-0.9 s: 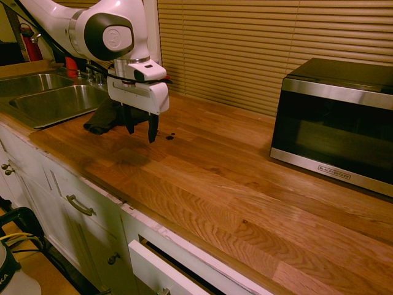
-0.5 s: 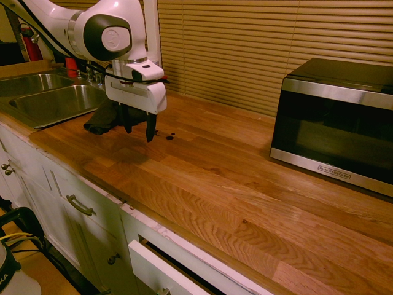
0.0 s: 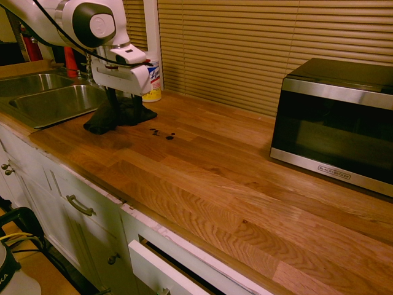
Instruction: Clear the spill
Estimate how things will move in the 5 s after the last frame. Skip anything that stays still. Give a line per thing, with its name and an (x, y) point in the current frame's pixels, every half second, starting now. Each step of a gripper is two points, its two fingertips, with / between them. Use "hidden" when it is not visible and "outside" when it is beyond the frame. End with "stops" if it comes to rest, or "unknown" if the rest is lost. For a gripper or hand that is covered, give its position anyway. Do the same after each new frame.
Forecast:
dark cloth: (118, 114) (118, 114) (118, 114) (118, 114) (118, 114) (118, 114) (119, 115) (126, 116) (141, 120) (162, 127) (173, 130)
robot gripper: (117, 114)/(138, 121) (107, 101)/(126, 106) (101, 93)/(119, 98) (100, 97)/(117, 101) (104, 105)/(122, 108) (107, 108)/(121, 109) (115, 108)/(123, 110) (127, 110)/(134, 111) (145, 113)/(152, 115) (167, 120)/(173, 122) (175, 122)/(182, 124)

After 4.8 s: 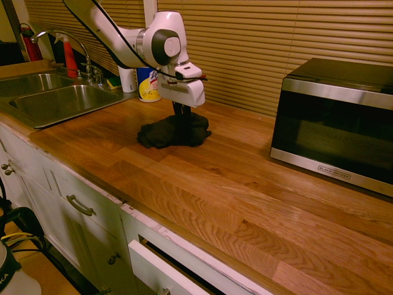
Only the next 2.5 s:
dark cloth: (175, 131) (169, 129) (159, 127) (127, 119) (115, 115) (112, 113)
robot gripper: (181, 124)/(187, 126) (168, 119)/(174, 121) (152, 114)/(158, 116) (119, 107)/(126, 108) (107, 104)/(114, 105) (104, 101)/(112, 103)

